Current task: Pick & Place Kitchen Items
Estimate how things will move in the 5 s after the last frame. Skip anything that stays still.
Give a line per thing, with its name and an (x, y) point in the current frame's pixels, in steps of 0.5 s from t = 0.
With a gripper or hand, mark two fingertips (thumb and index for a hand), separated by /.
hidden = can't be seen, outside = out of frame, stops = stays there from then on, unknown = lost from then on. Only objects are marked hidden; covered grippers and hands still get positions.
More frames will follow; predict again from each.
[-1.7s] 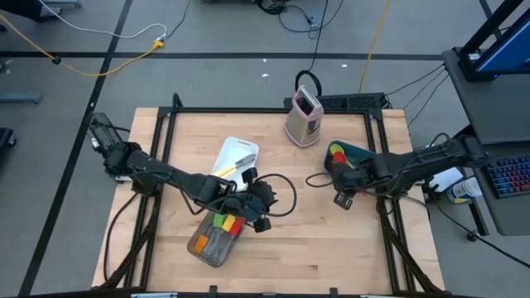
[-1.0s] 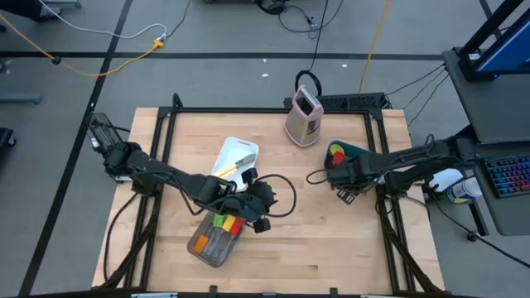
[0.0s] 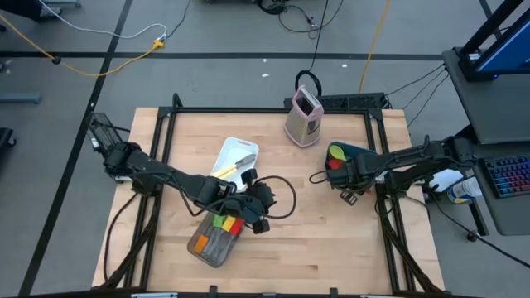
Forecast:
red spoon: (349, 176) (351, 171) (350, 166) (346, 162) stops
robot's left gripper: (275, 195)/(277, 201) (275, 195)/(277, 201) (275, 195)/(277, 201) (274, 195)/(276, 201) (274, 195)/(276, 201) (274, 195)/(275, 201) (274, 195)/(275, 201) (274, 195)/(275, 201) (268, 182)/(270, 188) (239, 159)/(241, 165) (204, 147)/(207, 153)
robot's right gripper: (362, 186)/(363, 184) (364, 181)/(366, 178) (369, 169)/(370, 166) (358, 163)/(360, 158) (357, 163)/(361, 155) (362, 162)/(365, 154) (357, 162)/(361, 155) (359, 165)/(362, 158) (355, 162)/(358, 156) (343, 159)/(344, 158) (340, 160)/(340, 160)

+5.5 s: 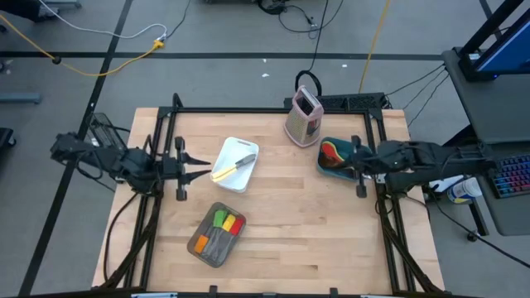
robot's left gripper: (212, 164)/(212, 170) (211, 166)/(212, 172) (206, 164)/(207, 170) (201, 162)/(201, 168) (196, 158)/(197, 164) (198, 166)/(199, 172) (204, 176)/(203, 182) stops
robot's right gripper: (331, 169)/(330, 169) (339, 168)/(339, 168) (347, 166)/(347, 166) (356, 164)/(356, 163) (356, 164)/(356, 164) (349, 167)/(349, 167) (343, 172)/(343, 172) (339, 176)/(339, 176) (335, 178)/(335, 178) (332, 182)/(332, 181) (332, 182)/(332, 182)

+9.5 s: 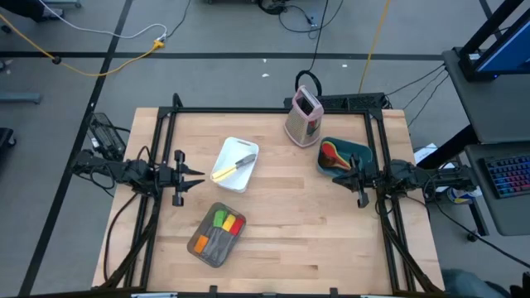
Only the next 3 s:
human hand: outside outside (499, 296)/(496, 291) (498, 293)/(497, 287) (497, 290)/(497, 283) (496, 285)/(495, 279) (494, 281)/(492, 274)

